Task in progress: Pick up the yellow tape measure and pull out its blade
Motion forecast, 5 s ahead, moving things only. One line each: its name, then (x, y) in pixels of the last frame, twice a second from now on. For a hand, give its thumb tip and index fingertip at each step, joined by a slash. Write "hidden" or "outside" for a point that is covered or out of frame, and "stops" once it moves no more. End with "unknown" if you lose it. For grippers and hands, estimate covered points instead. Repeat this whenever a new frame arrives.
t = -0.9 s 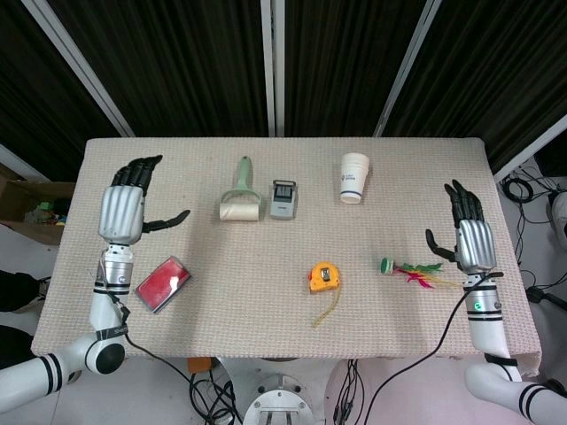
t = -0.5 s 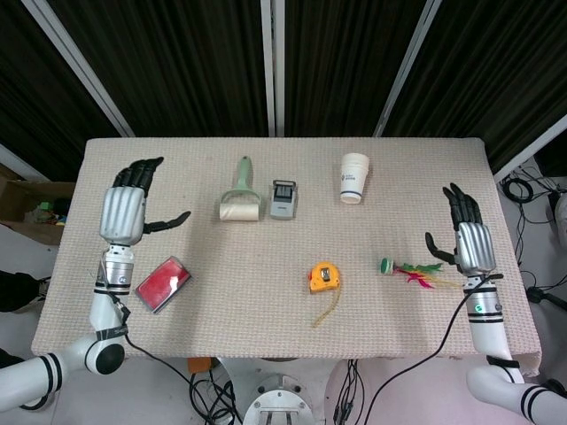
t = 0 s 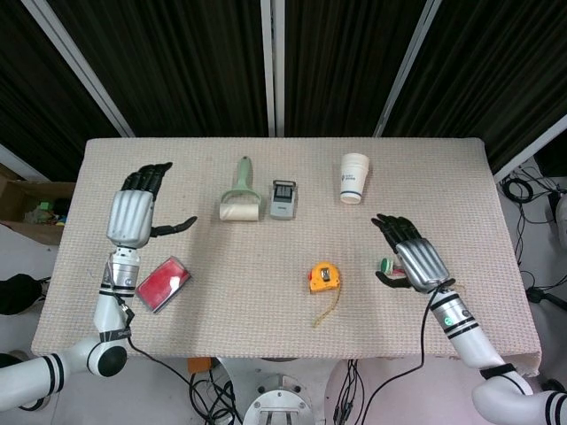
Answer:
yellow tape measure: (324, 277) (324, 277) (324, 277) (323, 277) (320, 277) (313, 242) (299, 219) (282, 207) (275, 207) stops
left robot hand: (196, 218)/(171, 164) (198, 222)/(175, 169) (197, 222)/(175, 170) (197, 222)/(174, 170) (195, 222)/(173, 170) (198, 222)/(175, 166) (203, 223)/(183, 165) (231, 226)/(222, 179) (258, 215)/(260, 188) (266, 209)/(271, 193) (266, 204)/(268, 194)
right robot hand: (377, 273)/(372, 220) (340, 290)/(320, 244) (331, 292)/(312, 252) (326, 290)/(312, 259) (323, 289)/(311, 260) (311, 256)/(309, 225) (295, 234)/(301, 202) (277, 222)/(284, 189) (270, 220)/(278, 188) stops

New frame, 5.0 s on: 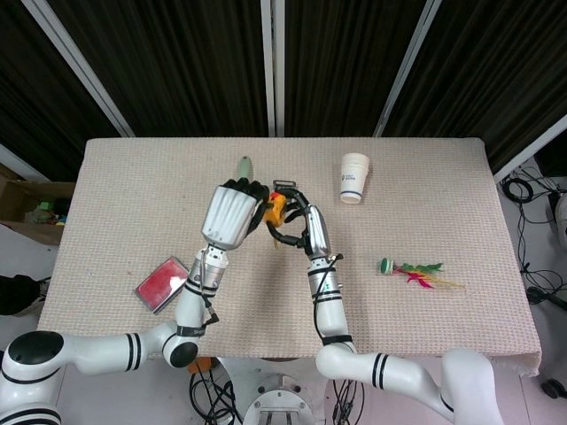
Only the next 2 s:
yellow tape measure: (275, 209) (276, 209) (286, 211) (306, 214) (309, 215)
left robot hand: (266, 204)/(268, 194) (265, 202)/(266, 193) (232, 183)/(231, 176) (175, 168)/(173, 163) (146, 158)/(144, 154)
right robot hand: (268, 222)/(276, 190) (270, 221)/(279, 189) (280, 225)/(289, 194) (301, 228)/(311, 197) (304, 228)/(315, 198)

